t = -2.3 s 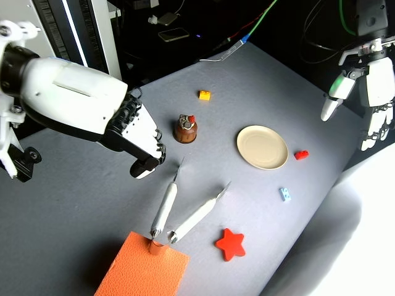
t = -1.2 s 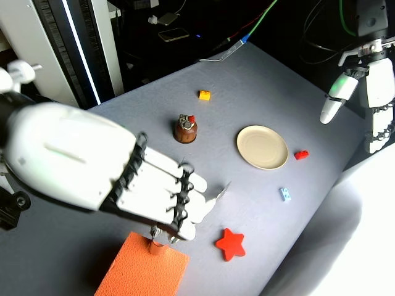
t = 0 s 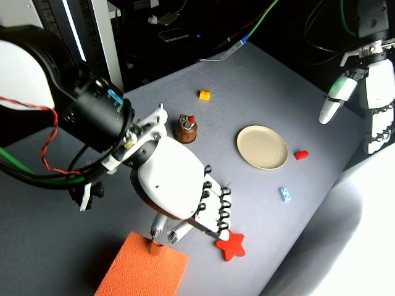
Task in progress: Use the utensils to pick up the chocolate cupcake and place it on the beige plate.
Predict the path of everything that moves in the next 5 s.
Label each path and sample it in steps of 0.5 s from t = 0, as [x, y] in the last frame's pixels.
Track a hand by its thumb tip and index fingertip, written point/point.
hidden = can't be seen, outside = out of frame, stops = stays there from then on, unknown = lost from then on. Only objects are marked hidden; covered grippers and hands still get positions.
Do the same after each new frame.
metal tongs with white handles: [181, 210] [181, 210] [181, 210] [181, 210] [181, 209] [181, 209] [181, 210] [180, 212] [178, 215] [176, 219] [173, 223]
orange textured box: [142, 271] [142, 271] [142, 271] [142, 271] [142, 271] [142, 271] [142, 272] [142, 275] [141, 277] [141, 281] [142, 285]
left robot hand: [170, 199]/[227, 197] [168, 203]/[224, 205] [165, 207]/[220, 213] [165, 207]/[220, 216] [165, 205]/[223, 215] [166, 203]/[225, 214] [166, 203]/[225, 214] [166, 204]/[219, 216] [166, 205]/[212, 216] [165, 206]/[205, 217] [164, 207]/[200, 217]

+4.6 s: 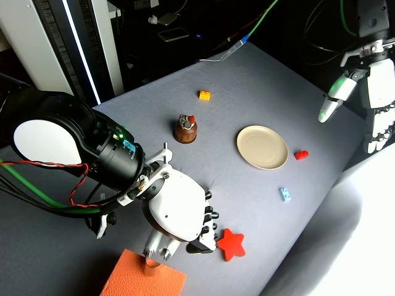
metal tongs with white handles: [175, 221] [172, 224] [173, 224] [169, 215] [168, 202] [174, 169] [178, 152] [181, 152] [183, 156] [186, 159] [189, 161]
left robot hand: [165, 207]/[204, 218] [164, 208]/[199, 217] [164, 208]/[196, 216] [162, 201]/[193, 208] [162, 188]/[191, 194] [167, 153]/[194, 157] [171, 136]/[197, 140] [172, 138]/[199, 142] [173, 142]/[200, 147] [173, 146]/[204, 148] [172, 151]/[207, 149]

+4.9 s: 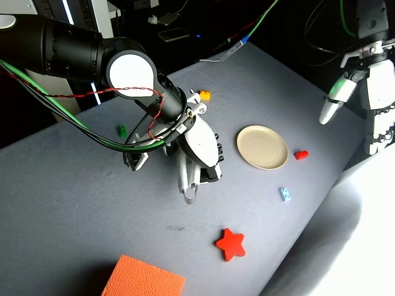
metal tongs with white handles: [188, 160] [192, 162] [194, 160] [195, 160] [196, 158] [194, 156] [194, 162] [221, 170] [248, 178] [265, 180] [270, 174]
chocolate cupcake: hidden hidden [187, 129] [187, 129] [188, 129] [186, 128] hidden hidden hidden [253, 148] [258, 143]
left robot hand: [172, 149]/[207, 149] [173, 157]/[210, 153] [177, 155]/[214, 152] [177, 155]/[214, 151] [177, 157]/[211, 152] [175, 157]/[209, 151] [177, 158]/[211, 154] [202, 167]/[239, 161] [227, 176]/[266, 168] [244, 179]/[284, 170] [249, 173]/[287, 165]

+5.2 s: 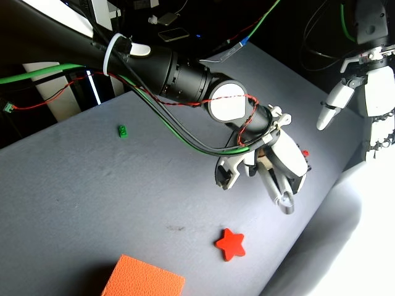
metal tongs with white handles: [272, 172] [272, 174] [273, 176] [273, 177] [273, 177] [273, 177] [273, 177] [273, 178] [272, 177] [269, 177] [265, 178]
robot's right hand: [261, 177] [263, 183] [263, 181] [264, 180] [264, 180] [264, 180] [268, 186] [268, 187] [269, 187] [269, 186] [262, 179]

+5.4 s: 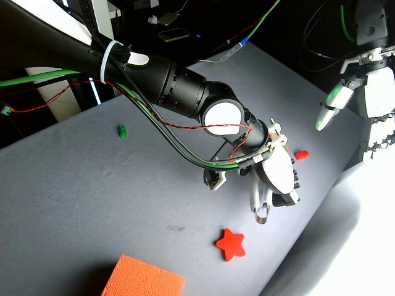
metal tongs with white handles: [262, 178] [262, 177] [261, 178] [260, 179] [260, 179] [260, 178] [262, 177] [261, 175] [241, 168] [217, 161] [202, 156]
left robot hand: [246, 171]/[285, 168] [245, 170]/[284, 167] [245, 171]/[283, 168] [244, 172]/[283, 170] [243, 172]/[284, 170] [243, 170]/[285, 170] [245, 168]/[288, 168] [246, 165]/[289, 165] [227, 157]/[267, 153] [204, 148]/[241, 140] [189, 143]/[224, 134]

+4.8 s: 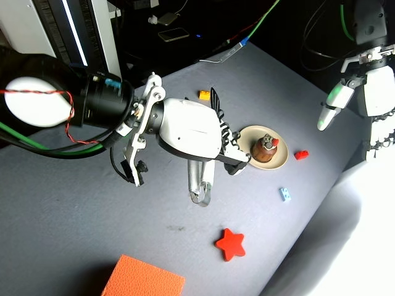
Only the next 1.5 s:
left robot hand: [189, 143]/[225, 132] [187, 144]/[224, 138] [185, 144]/[224, 144] [183, 145]/[223, 150]

